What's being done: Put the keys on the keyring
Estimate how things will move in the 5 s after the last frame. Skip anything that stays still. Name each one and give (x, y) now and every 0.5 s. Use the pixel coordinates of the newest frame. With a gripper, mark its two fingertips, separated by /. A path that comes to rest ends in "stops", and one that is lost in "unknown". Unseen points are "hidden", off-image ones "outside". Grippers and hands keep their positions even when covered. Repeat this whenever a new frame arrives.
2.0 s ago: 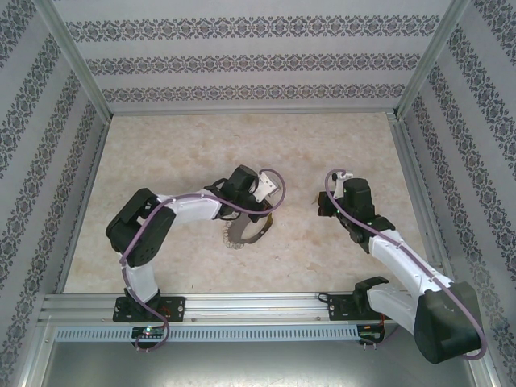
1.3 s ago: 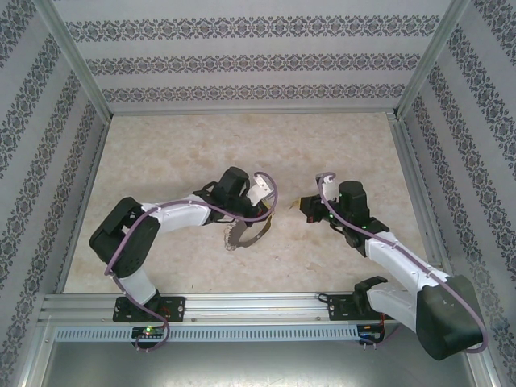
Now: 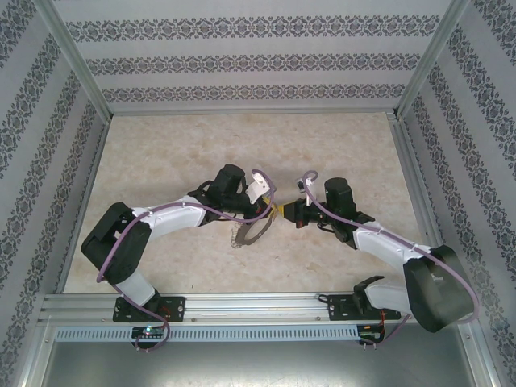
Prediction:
large metal keyring with small rings: (253, 224) (253, 223) (253, 223) (253, 223) (253, 223) (252, 224) (253, 224) (255, 225) (262, 225) (273, 224) (275, 224)
key with yellow tag: (277, 213) (276, 213) (276, 211) (276, 210) (276, 210) (274, 209) (279, 207) (287, 210) (288, 220) (285, 217) (284, 212)
robot's right gripper: (279, 208)/(279, 208) (277, 209)/(277, 209) (278, 206)/(278, 206) (278, 205)/(278, 205) (279, 204)/(279, 204) (277, 204)/(277, 204) (275, 202)/(276, 201) (294, 200)/(294, 200) (290, 215)/(290, 215) (287, 213)/(287, 213) (285, 206)/(285, 206)

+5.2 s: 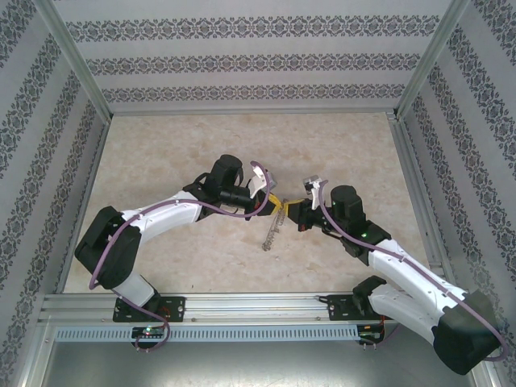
robot's right gripper: (284, 206)/(285, 206) (284, 205)/(284, 205) (285, 205)/(285, 205) (287, 213)/(288, 213) (287, 207)/(287, 207) (284, 206)/(284, 206) (283, 206)/(283, 206) (283, 211)/(283, 211) (285, 209)/(285, 209) (296, 214)/(296, 214) (292, 204)/(297, 202)

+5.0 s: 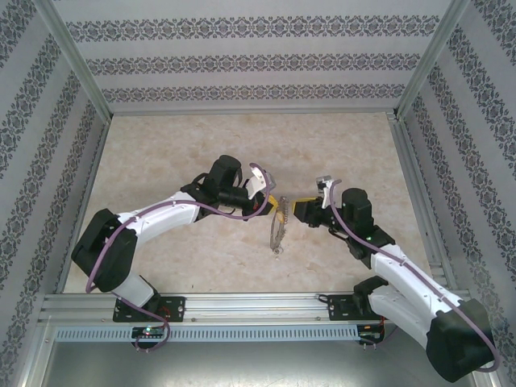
robot's right gripper: (292, 204)/(297, 202) (282, 205)/(285, 203) (283, 204)/(286, 201) (277, 206)/(280, 203) (276, 206)/(278, 204) (276, 209)/(278, 207) (275, 212)/(277, 210) (281, 203)/(284, 200) (276, 205)/(278, 202) stops

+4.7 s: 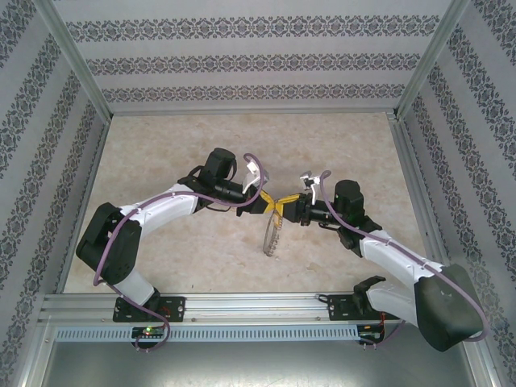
large metal keyring with small rings: (272, 227) (272, 227) (271, 225) (269, 224) (269, 222) (269, 214) (269, 207) stops
key with yellow tag: (277, 221) (276, 223) (275, 221) (274, 218) (274, 215) (275, 206) (276, 198) (274, 196) (272, 195) stops
robot's left gripper: (274, 206)/(274, 206) (273, 207)/(273, 207) (273, 206)/(273, 206) (272, 207)/(272, 207) (266, 185)/(271, 196) (242, 157)/(262, 175) (241, 158)/(255, 176) (255, 174)/(259, 184) (261, 176)/(262, 184) (263, 180)/(264, 186) (264, 180)/(265, 188)
robot's right gripper: (276, 206)/(278, 203) (274, 206)/(277, 204) (273, 208)/(275, 205) (274, 206)/(274, 206) (276, 201)/(276, 201) (272, 195)/(272, 195) (272, 183)/(272, 183) stops

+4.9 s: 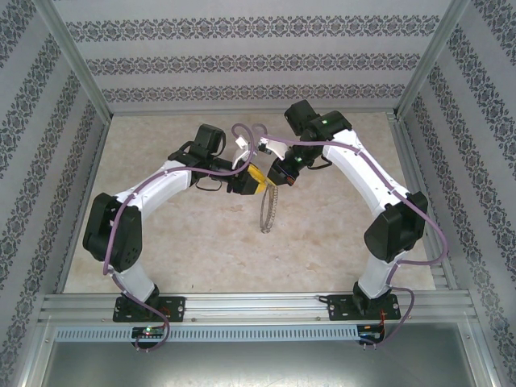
large metal keyring with small rings: (269, 206) (264, 199) (263, 199) (269, 198) (270, 194) (271, 190) (270, 190) (268, 192) stops
key with yellow tag: (271, 193) (269, 190) (269, 190) (275, 191) (276, 186) (275, 182) (275, 182) (274, 183) (273, 187) (275, 182) (274, 181)
robot's left gripper: (265, 180)/(265, 187) (265, 179)/(266, 184) (266, 181)/(266, 181) (271, 181)/(271, 181) (272, 174)/(272, 174) stops
robot's right gripper: (269, 182)/(269, 182) (268, 180)/(268, 180) (268, 179)/(268, 179) (274, 176)/(281, 168) (280, 182)/(286, 180) (277, 174)/(280, 171) (276, 177)/(278, 175) (272, 182)/(272, 182) (278, 182)/(281, 180) (276, 177)/(279, 174) (273, 176)/(275, 174)

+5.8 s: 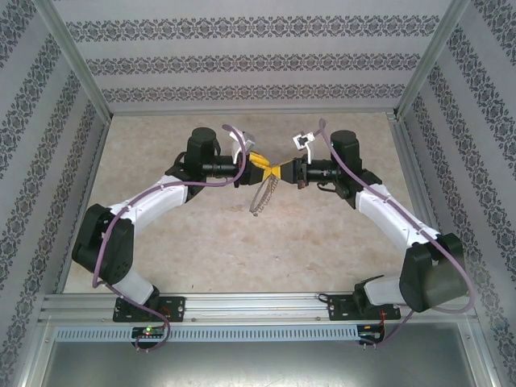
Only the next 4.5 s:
large metal keyring with small rings: (264, 190) (265, 176) (260, 191) (265, 187) (259, 181) (256, 182) (256, 181) (261, 178) (264, 173) (265, 173)
key with yellow tag: (272, 179) (270, 165) (266, 175) (269, 173) (264, 168) (262, 168) (263, 168) (266, 168) (264, 163) (266, 163)
robot's left gripper: (269, 164)/(271, 171) (242, 128)/(261, 149) (228, 118)/(242, 133) (240, 147)/(244, 157) (255, 154)/(256, 161) (257, 154)/(257, 161) (260, 155)/(260, 159) (260, 157)/(260, 157) (262, 154)/(262, 154) (262, 153)/(262, 153)
robot's right gripper: (273, 171)/(273, 171) (270, 152)/(270, 152) (267, 170)/(267, 170) (268, 163)/(268, 163) (263, 155)/(263, 155) (263, 155)/(263, 155) (261, 156)/(261, 156) (262, 154)/(262, 153) (281, 151)/(287, 146) (269, 147)/(273, 144)

